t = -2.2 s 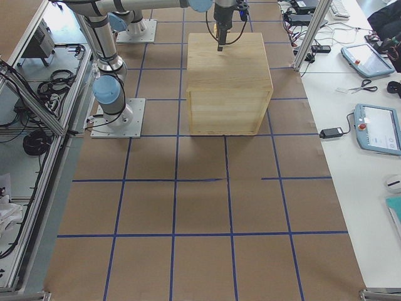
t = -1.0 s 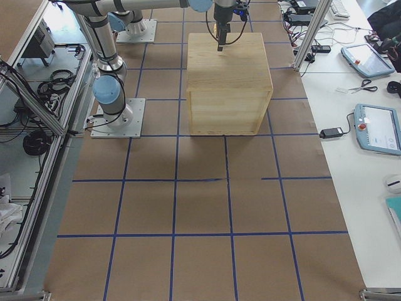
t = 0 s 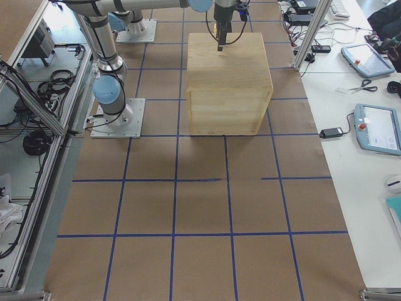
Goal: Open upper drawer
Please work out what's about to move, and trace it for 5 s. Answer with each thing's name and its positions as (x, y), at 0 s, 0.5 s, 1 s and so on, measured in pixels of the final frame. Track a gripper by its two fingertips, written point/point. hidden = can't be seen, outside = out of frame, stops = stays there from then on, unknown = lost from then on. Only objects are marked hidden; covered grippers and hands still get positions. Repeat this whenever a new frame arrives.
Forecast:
wooden upper drawer: hidden hidden (226, 55) (226, 52) (225, 49) (225, 46) (225, 44) stops
right gripper: (225, 40)/(225, 35) (225, 38)/(225, 33) (225, 35)/(225, 31) (224, 33)/(224, 28) (224, 30)/(224, 26) (224, 28)/(224, 24) (224, 26)/(224, 21) (224, 24)/(224, 20) outside outside outside

